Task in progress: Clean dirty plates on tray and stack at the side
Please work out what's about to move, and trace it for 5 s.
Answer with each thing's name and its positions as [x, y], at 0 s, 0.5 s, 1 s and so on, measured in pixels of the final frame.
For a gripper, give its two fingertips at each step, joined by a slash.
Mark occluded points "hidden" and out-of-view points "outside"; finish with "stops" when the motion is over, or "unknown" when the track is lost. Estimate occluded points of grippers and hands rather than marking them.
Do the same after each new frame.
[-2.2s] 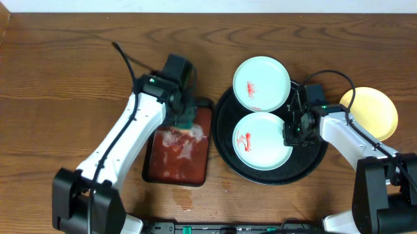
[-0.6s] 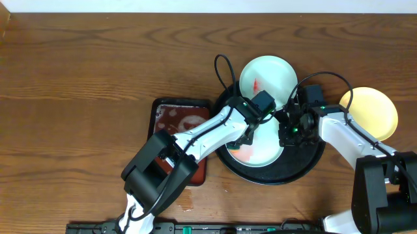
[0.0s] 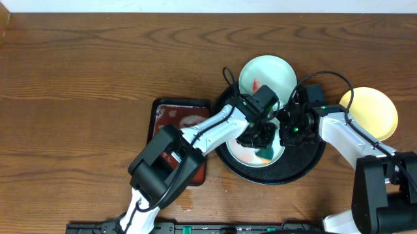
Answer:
green and yellow sponge: [265, 147] [248, 135] [241, 125] [240, 121] [244, 119] [249, 116] [245, 113] [232, 109] [215, 118] [195, 133] [185, 141]
pale green plate: [255, 138] [253, 133] [252, 130] [252, 129] [253, 129] [254, 131] [255, 134] [254, 138] [257, 136] [261, 131] [267, 127]
pale green plate: [268, 83] [276, 83] [284, 83] [286, 83] [287, 83] [286, 82] [284, 82] stops
robot's left gripper: [266, 146]/[267, 146] [233, 136]/[235, 137] [228, 115]/[230, 115] [226, 116]/[228, 116] [238, 117]/[240, 117] [253, 112]/[255, 112] [235, 107]/[237, 108] [214, 101]/[215, 102] [190, 106]/[192, 107] [176, 137]/[186, 136] [157, 125]/[178, 119]
robot's right gripper: [283, 140]/[283, 140] [282, 141]/[282, 141] [279, 140]/[279, 140] [279, 140]/[279, 140] [282, 140]/[282, 140] [283, 140]/[283, 140] [283, 139]/[283, 139] [283, 140]/[283, 140] [282, 139]/[282, 139] [285, 133]/[285, 133] [299, 124]/[299, 124]

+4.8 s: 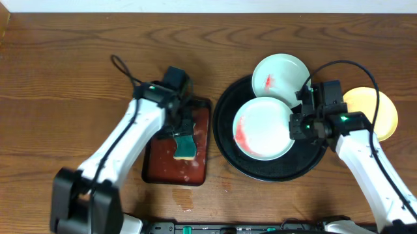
pale green plate: [263, 129] [268, 127] [256, 113] [219, 107] [192, 107] [197, 104] [203, 103] [227, 107] [289, 96] [361, 106] [382, 117]
robot's left gripper: [168, 134]/[186, 130] [151, 122]/[174, 117] [146, 122]/[171, 117] [143, 123]/[168, 118] [142, 125]/[167, 120] stops
robot's right gripper: [295, 125]/[295, 125] [299, 125]/[299, 125] [286, 106]/[286, 106] [228, 96]/[228, 96] [220, 93]/[220, 93] [224, 91]/[224, 91] [225, 90]/[225, 90] [249, 91]/[249, 91] [309, 89]/[309, 89] [408, 129]/[408, 129] [397, 121]/[407, 137]

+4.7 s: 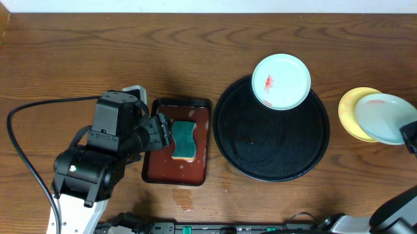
pale green plate: [387, 118] [379, 116] [370, 113] stops
pale green plate: [281, 82] [281, 82] [281, 82] [277, 92] [272, 107] [268, 120] [267, 123] [267, 123] [267, 127] stops
robot's left gripper: [142, 127]/[167, 122] [142, 127]/[167, 122] [142, 127]/[167, 122] [142, 127]/[167, 122] [142, 128]/[167, 123] [142, 128]/[167, 123] [143, 128]/[168, 123] [146, 130]/[170, 125] [151, 130]/[173, 125] [167, 135]/[184, 133] [184, 131]/[186, 131]
robot's right gripper: [411, 141]/[411, 141] [384, 100]/[393, 111] [296, 93]/[311, 96] [302, 100]/[303, 101] [298, 127]/[298, 127] [283, 118]/[293, 121] [293, 120]/[297, 120] [293, 124]/[293, 124] [295, 127]/[295, 127] [294, 130]/[294, 130] [294, 131]/[294, 131]

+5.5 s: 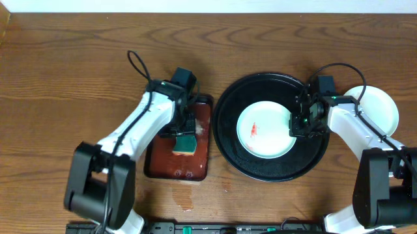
green and yellow sponge: [185, 139] [186, 141] [185, 140] [184, 140] [201, 126] [218, 111] [244, 123] [263, 136] [247, 131] [256, 132] [270, 138]
robot's left gripper: [172, 135]/[188, 134] [185, 147]/[187, 147] [178, 137]/[190, 135] [177, 134]/[187, 132] [180, 138]/[182, 138] [207, 105]/[208, 105] [260, 124]/[261, 124] [258, 131]/[259, 131] [233, 124]/[235, 124] [263, 126]/[264, 126] [266, 134]/[267, 134]

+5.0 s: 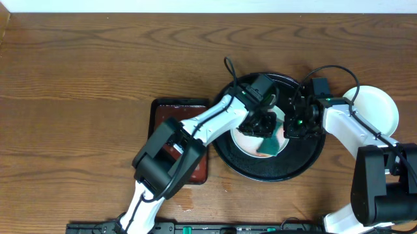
green and yellow sponge: [270, 138] [240, 127] [216, 123] [181, 127] [180, 133] [180, 138] stops
pale green plate: [259, 129] [259, 129] [259, 129] [259, 129] [235, 124] [210, 119] [188, 119] [184, 115] [183, 108] [184, 107] [187, 108]
robot's left gripper: [266, 134]/[267, 134] [230, 121]/[231, 121] [212, 112]/[213, 112] [176, 117]/[177, 117] [154, 120]/[176, 116] [126, 117]/[153, 109] [124, 124]/[151, 116] stops
robot's right gripper: [287, 134]/[287, 134] [287, 134]/[287, 134] [287, 134]/[287, 134] [287, 133]/[287, 133] [289, 128]/[289, 128] [257, 104]/[257, 104] [214, 103]/[214, 103] [208, 97]/[208, 97] [208, 93]/[208, 93] stops

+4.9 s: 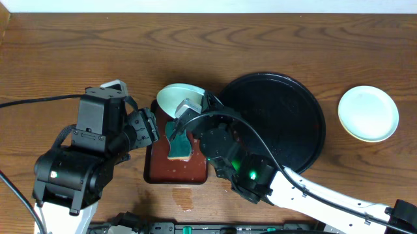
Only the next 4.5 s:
pale green plate: [185, 107] [194, 114] [244, 102] [333, 99] [376, 112] [373, 116] stops
robot's right gripper: [207, 93]/[207, 93] [213, 100]/[213, 100] [268, 88]/[268, 88] [378, 109]/[378, 109] [397, 129]/[401, 139] [326, 89]/[342, 94] [274, 112]/[301, 106] [263, 118]/[293, 107] [281, 122]/[316, 109] [290, 138]/[324, 130]

